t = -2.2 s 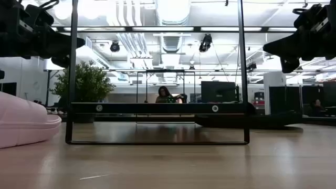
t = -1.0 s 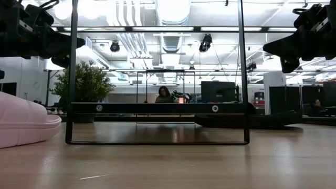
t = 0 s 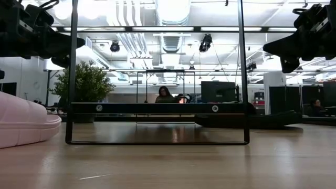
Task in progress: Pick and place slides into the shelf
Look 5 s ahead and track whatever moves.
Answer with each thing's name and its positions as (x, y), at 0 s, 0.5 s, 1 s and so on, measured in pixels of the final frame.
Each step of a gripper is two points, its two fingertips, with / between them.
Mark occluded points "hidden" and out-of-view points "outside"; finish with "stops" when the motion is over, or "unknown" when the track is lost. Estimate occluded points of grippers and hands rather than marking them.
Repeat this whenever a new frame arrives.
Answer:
robot's left gripper: (81, 43)/(81, 43) (81, 43)/(81, 43) (81, 43)/(81, 43) (81, 43)/(81, 43) (81, 42)/(81, 42) (84, 37)/(84, 37) (84, 17)/(84, 17) outside outside outside outside
robot's right gripper: (264, 49)/(264, 49) (264, 49)/(264, 49) (264, 49)/(264, 49) (263, 46)/(263, 46) (263, 45)/(263, 45) (263, 45)/(263, 45) (266, 17)/(266, 17) outside outside outside outside

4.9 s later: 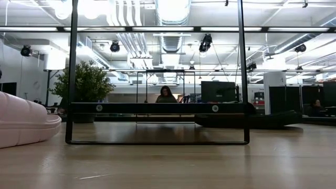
robot's right gripper: outside outside/(259, 2) (265, 16)/(261, 18) (266, 21)/(262, 25) (260, 23)/(261, 34) (252, 48)/(260, 59) (247, 62)/(256, 73) (247, 81)/(257, 90) (245, 92)/(255, 101) (242, 94)/(251, 104) (233, 98)/(242, 107)

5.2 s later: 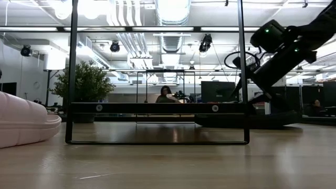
black slide sandal: hidden hidden (244, 108) (242, 83) (237, 69) (220, 67) (198, 69) (180, 74) (176, 80) (172, 80) (170, 81)
robot's right gripper: (229, 99)/(237, 107) (231, 103)/(232, 104) (230, 96)/(230, 96) (228, 70)/(228, 70) (225, 54)/(225, 54) (212, 55)/(212, 56) (189, 56)/(189, 57) (172, 62)/(172, 62) (168, 68)/(168, 68) (164, 67)/(165, 67) (162, 72)/(162, 72)

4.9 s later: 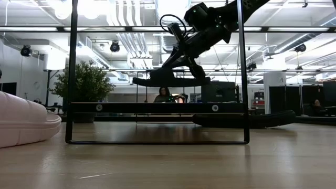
black slide sandal: (171, 80) (167, 87) (163, 94) (163, 94) (163, 95) (163, 95) (162, 97) stops
robot's right gripper: (163, 68)/(163, 69) (156, 74)/(156, 74) (156, 82)/(156, 82) (155, 82)/(155, 82) (156, 83)/(156, 84) (154, 81)/(158, 86) (157, 85)/(163, 92) (158, 85)/(165, 93) (162, 75)/(169, 84) (170, 60)/(177, 69) (188, 57)/(195, 66)

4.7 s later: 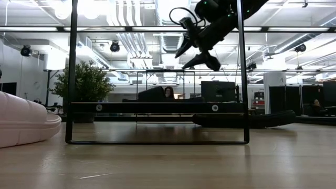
black slide sandal: (243, 117) (243, 117) (243, 117) (243, 117) (243, 117) (243, 117) (242, 117) (238, 117) (234, 117) stops
robot's right gripper: (176, 58)/(183, 67) (200, 59)/(207, 69) (213, 57)/(220, 68) (217, 64)/(225, 75) (224, 75)/(233, 85) (229, 82)/(238, 93) (234, 92)/(244, 103) (224, 99)/(234, 110) (216, 94)/(225, 105) stops

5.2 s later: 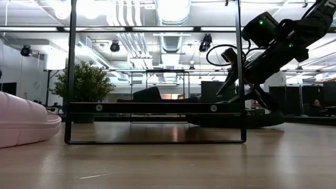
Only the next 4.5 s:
black slide sandal: (234, 117) (235, 117) (238, 117) (243, 116) (256, 110) (257, 100) (251, 88) (236, 80) (210, 79) (179, 82)
robot's right gripper: (217, 96)/(224, 105) (220, 101)/(223, 103) (224, 105)/(224, 105) (234, 104)/(234, 104) (245, 94)/(245, 94) (249, 85)/(249, 85) (244, 69)/(244, 69) (231, 64)/(231, 64) (211, 63)/(211, 63) (175, 63)/(175, 63)

